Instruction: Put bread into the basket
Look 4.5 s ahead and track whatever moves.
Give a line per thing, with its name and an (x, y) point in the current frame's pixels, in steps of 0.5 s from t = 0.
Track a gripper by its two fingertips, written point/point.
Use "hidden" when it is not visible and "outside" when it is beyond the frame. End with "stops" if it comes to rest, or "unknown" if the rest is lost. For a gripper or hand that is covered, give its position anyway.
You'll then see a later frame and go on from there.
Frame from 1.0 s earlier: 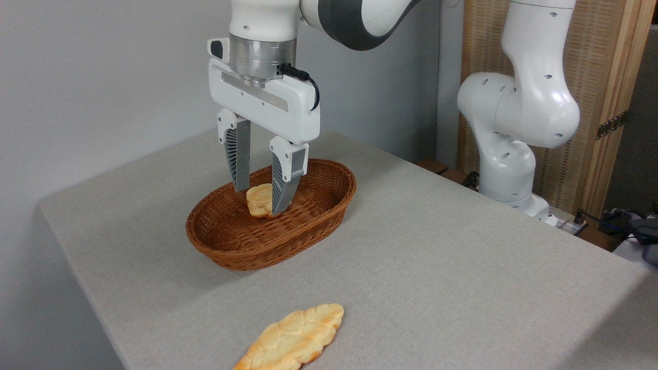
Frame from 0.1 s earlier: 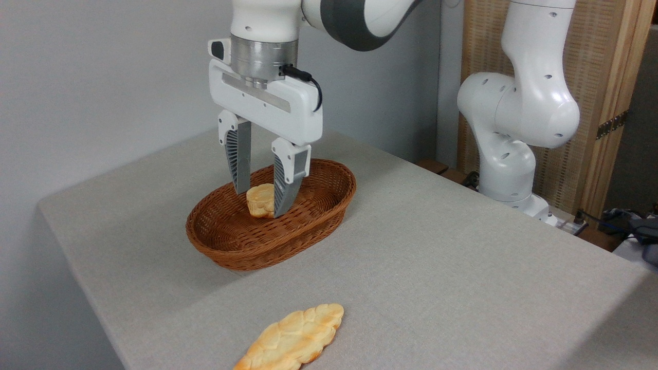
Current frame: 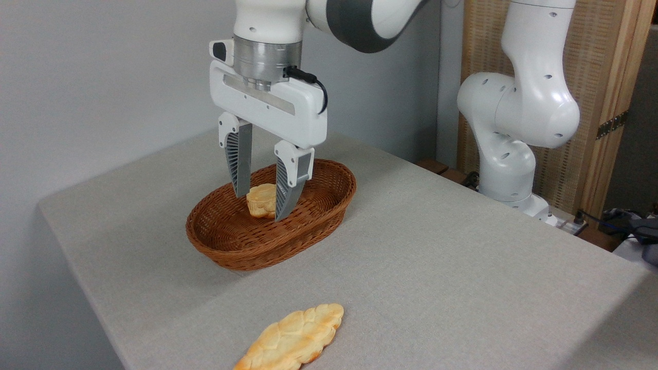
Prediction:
leaf-shaped flat bread: (289, 340) (289, 340) (289, 340) (289, 340) (289, 340) (287, 342) (275, 335) (241, 289) (217, 223) (254, 197)
white robot gripper with gray fingers: (242, 197)/(278, 221) (248, 241)/(291, 270) (280, 292)/(320, 325) (288, 310)/(324, 340) (294, 324)/(325, 352) (294, 326)/(317, 349) (283, 317)/(302, 338) (250, 270)/(268, 290) (226, 207)/(242, 224) (257, 180)/(275, 195)

